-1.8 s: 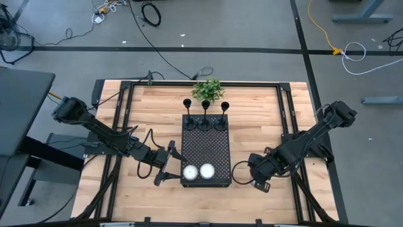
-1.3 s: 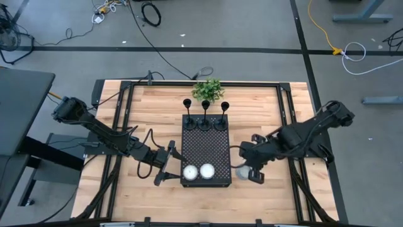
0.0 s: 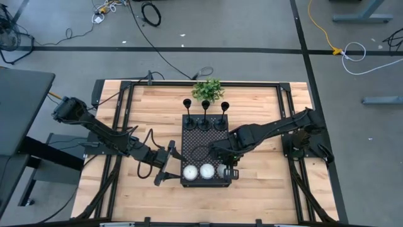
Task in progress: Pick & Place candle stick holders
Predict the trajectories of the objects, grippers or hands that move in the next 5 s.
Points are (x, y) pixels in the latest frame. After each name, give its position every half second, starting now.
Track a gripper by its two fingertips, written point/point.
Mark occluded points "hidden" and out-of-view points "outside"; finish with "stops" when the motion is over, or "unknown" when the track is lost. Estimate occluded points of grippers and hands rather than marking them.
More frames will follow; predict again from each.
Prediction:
robot's left gripper: (188, 162)/(183, 177) (188, 162)/(183, 177) (188, 162)/(183, 177) (188, 162)/(183, 177) (188, 162)/(183, 177) (175, 131)/(177, 146) (159, 112)/(164, 125) (155, 108)/(161, 119) (160, 116)/(163, 128) stops
robot's right gripper: (226, 163)/(226, 163) (224, 165)/(224, 165) (224, 164)/(224, 163) (224, 167)/(224, 164) (222, 148)/(222, 146) (231, 143)/(231, 140) (250, 129)/(250, 126) (247, 131)/(247, 128) (247, 130)/(247, 128) (249, 120)/(250, 118) (252, 119)/(252, 117)

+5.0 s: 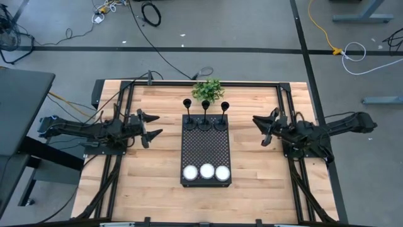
robot's left gripper: (161, 118)/(163, 130) (156, 114)/(158, 126) (153, 111)/(154, 123) stops
robot's right gripper: (252, 119)/(252, 117) (267, 110)/(268, 108) stops

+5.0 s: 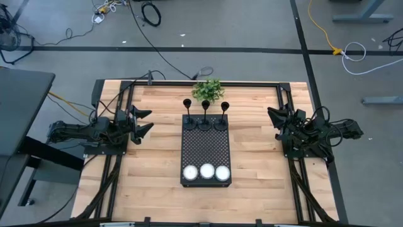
robot's left gripper: (153, 112)/(154, 123) (153, 112)/(154, 123) (153, 112)/(154, 123) (153, 112)/(154, 123) (152, 111)/(153, 123) (151, 107)/(153, 118) (149, 103)/(153, 113) (151, 106)/(154, 116) stops

